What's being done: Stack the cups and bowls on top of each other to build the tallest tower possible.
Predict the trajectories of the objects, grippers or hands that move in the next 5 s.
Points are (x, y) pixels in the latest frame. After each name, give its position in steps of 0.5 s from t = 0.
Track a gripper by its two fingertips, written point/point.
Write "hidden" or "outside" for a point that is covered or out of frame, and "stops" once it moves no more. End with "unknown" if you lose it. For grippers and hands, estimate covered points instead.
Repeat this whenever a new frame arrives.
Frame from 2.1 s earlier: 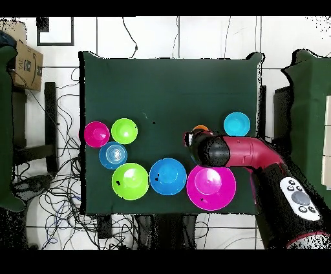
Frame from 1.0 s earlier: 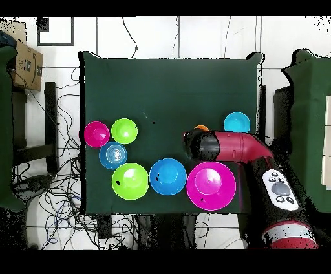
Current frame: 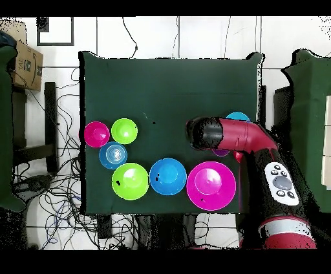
gripper: (196, 126)/(206, 127) (194, 124)/(204, 124) (192, 128)/(202, 128) (190, 130)/(200, 130) (186, 129)/(196, 129) (186, 132)/(196, 132) (188, 136)/(197, 136) stops

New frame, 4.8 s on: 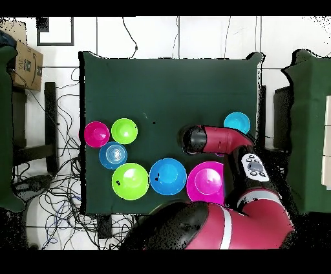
orange cup: hidden hidden hidden hidden hidden hidden (195, 131) (189, 130) (186, 129) (183, 128) (179, 125)
gripper: (187, 135)/(197, 135) (188, 136)/(197, 136) (194, 135)/(194, 135) (194, 135)/(194, 135) (194, 134)/(194, 134) (192, 132)/(192, 132) (186, 130)/(186, 130) (181, 129)/(181, 129) (178, 128)/(178, 128) (175, 126)/(175, 126) (172, 122)/(172, 122)

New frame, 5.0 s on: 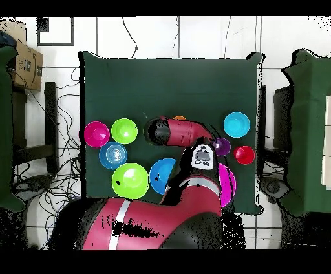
orange cup: (179, 125) (179, 123) (179, 120) (179, 119) (178, 117) (175, 116) (174, 116) (177, 116) (191, 115) hidden hidden
gripper: (172, 122)/(172, 122) (172, 119)/(172, 119) (173, 117)/(173, 117) (173, 116)/(173, 116) (166, 113)/(175, 116) (163, 111)/(171, 114) (163, 111)/(172, 114) (167, 112)/(176, 115) (186, 111)/(195, 115) (193, 108)/(202, 113) (185, 108)/(194, 112)

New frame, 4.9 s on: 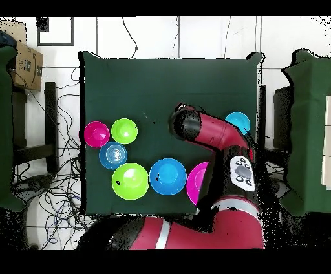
gripper: (187, 108)/(196, 112) (178, 107)/(187, 111) (179, 107)/(188, 111) (179, 109)/(189, 113) (182, 107)/(192, 112) (195, 108)/(204, 113) (201, 110)/(211, 115) (197, 109)/(207, 114) (186, 109)/(196, 113) (184, 112)/(195, 117) (202, 112)/(212, 117)

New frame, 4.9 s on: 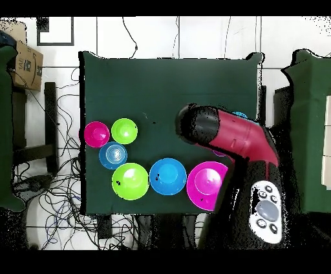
gripper: (201, 112)/(211, 117) (222, 119)/(232, 125) (219, 119)/(228, 125) (210, 116)/(220, 121) (209, 116)/(219, 120) (209, 116)/(218, 121) (205, 124)/(215, 128) (204, 134)/(214, 138) (215, 140)/(224, 145) (219, 144)/(229, 148) (213, 143)/(222, 147)

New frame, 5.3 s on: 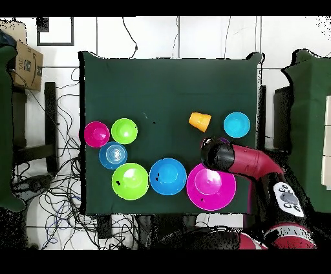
purple cup: (221, 147) (221, 147) (221, 147) (219, 148) (218, 149) (218, 150) (219, 150) (217, 145) (215, 137) (209, 130) (202, 126)
gripper: (210, 143)/(220, 147) (207, 143)/(216, 147) (205, 144)/(214, 148) (203, 146)/(212, 150) (204, 148)/(212, 151) (211, 148)/(211, 148) (211, 148)/(211, 148) (211, 144)/(211, 144) (208, 135)/(208, 135) (204, 129)/(204, 129) (189, 122)/(189, 122)

